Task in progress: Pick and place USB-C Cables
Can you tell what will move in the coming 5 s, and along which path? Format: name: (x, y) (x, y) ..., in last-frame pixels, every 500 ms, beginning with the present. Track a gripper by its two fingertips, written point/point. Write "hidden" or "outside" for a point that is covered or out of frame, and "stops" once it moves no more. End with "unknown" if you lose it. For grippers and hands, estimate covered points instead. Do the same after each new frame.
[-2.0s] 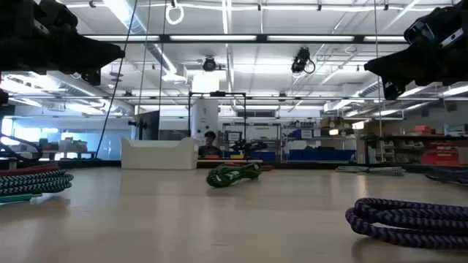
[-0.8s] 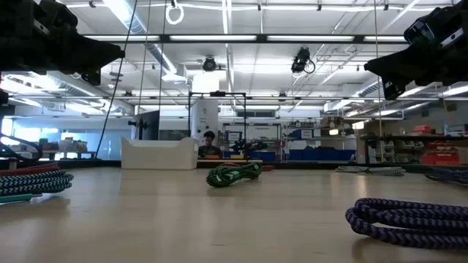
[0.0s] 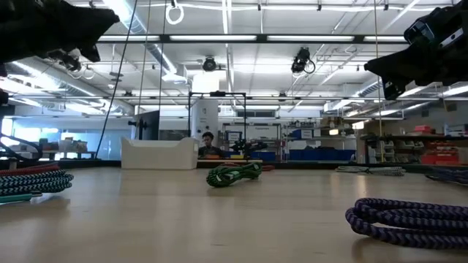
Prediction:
red braided cable: (28, 171) (28, 171) (28, 171) (28, 171) (52, 158) (97, 133) (174, 91) (158, 144) hidden hidden hidden
robot's left gripper: (118, 17)/(115, 14) (143, 67)/(143, 67) (93, 122)/(102, 117) (13, 159)/(46, 161) (26, 182)/(37, 182) (160, 92)/(161, 91) (184, 95)/(183, 95) (172, 147)/(171, 147) (175, 156)/(172, 157) (180, 115)/(182, 115) (203, 54)/(207, 49)

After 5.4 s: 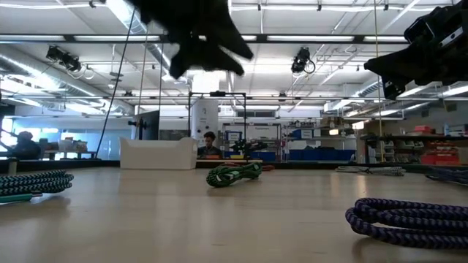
green braided cable: (233, 175) (233, 175) (230, 175) (211, 171) (174, 155) (168, 144) (161, 132) hidden hidden hidden hidden
robot's left gripper: (244, 74)/(254, 61) (243, 137)/(269, 131) (234, 164)/(256, 166) (225, 180)/(234, 182) (177, 140)/(178, 140) (171, 118)/(171, 118) (169, 125)/(169, 125) (167, 148)/(167, 148) (169, 140)/(167, 142) (183, 66)/(185, 63) (135, 73)/(137, 68)

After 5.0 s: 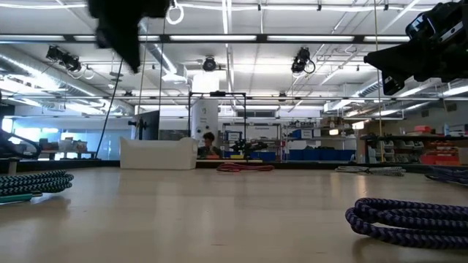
teal and black braided cable: (34, 186) (34, 186) (34, 186) (38, 177) (58, 132) (134, 96) (162, 111) (173, 134) hidden hidden hidden
robot's left gripper: (135, 73)/(137, 68) outside/(33, 89) outside outside outside (139, 100)/(138, 100) (167, 114)/(166, 114) (175, 136)/(174, 137) (175, 148)/(173, 150) (172, 131)/(171, 134) (224, 95)/(225, 94)

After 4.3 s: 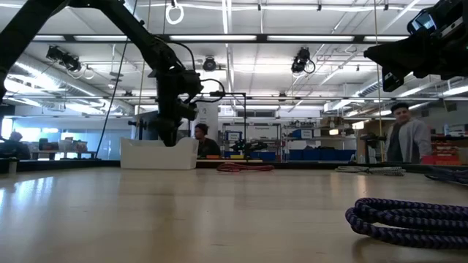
thin red cable: (245, 167) (245, 167) (245, 167) (245, 167) (245, 167) (245, 167) (245, 167) (242, 161) (216, 123) (190, 86) (170, 83)
robot's left gripper: (173, 145)/(170, 148) (195, 101)/(197, 101) (261, 96)/(264, 94) (261, 128)/(270, 128) (243, 154)/(257, 155) (243, 158)/(256, 159) (230, 167)/(243, 169) (243, 170)/(244, 171) (239, 117)/(240, 117) (195, 75)/(195, 75) (148, 81)/(148, 82)
robot's right gripper: (368, 52)/(366, 53) (368, 52)/(366, 54) (368, 51)/(367, 52) (368, 49)/(367, 50) (369, 42)/(367, 44) (369, 42)/(368, 44) (370, 38)/(368, 40) (370, 36)/(368, 38) (370, 33)/(369, 35) stops

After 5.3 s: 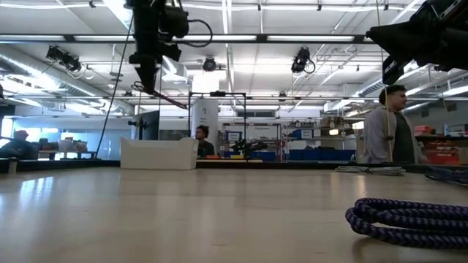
thin red cable: (159, 96) (155, 123) hidden hidden hidden hidden hidden hidden hidden hidden hidden
robot's left gripper: (151, 95)/(151, 95) (151, 129)/(150, 129) (156, 149)/(155, 150) (149, 132)/(148, 135) (195, 73)/(197, 71) (246, 46)/(247, 44) (240, 72)/(241, 69) (224, 85)/(225, 82) (223, 88)/(224, 86) (221, 99)/(222, 97) (220, 101)/(221, 99)
robot's right gripper: (370, 32)/(369, 34) (370, 32)/(369, 34) (370, 32)/(369, 34) (371, 31)/(369, 33) outside outside (371, 26)/(370, 28) (396, 76)/(393, 78) (444, 71)/(440, 76) outside/(447, 149) outside/(443, 181)

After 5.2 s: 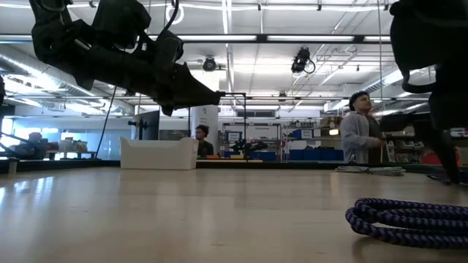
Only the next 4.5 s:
dark blue cable: (448, 176) (370, 141) (274, 86) (250, 72) (242, 68) (227, 75) (205, 81) (178, 70) (143, 119) (151, 138)
robot's left gripper: (220, 101)/(221, 99) (221, 99)/(221, 97) (222, 96)/(223, 93) (224, 89)/(226, 75) (252, 91)/(256, 84) (254, 91)/(255, 91) (210, 112)/(211, 112) (181, 87)/(181, 88) (132, 128)/(132, 129) (146, 149)/(145, 150)
robot's right gripper: outside/(459, 190) (376, 149)/(374, 148) (266, 55)/(266, 56) (240, 54)/(240, 55) (240, 48)/(240, 49) (239, 49)/(240, 56) (293, 28)/(291, 37) (320, 53)/(316, 62) stops

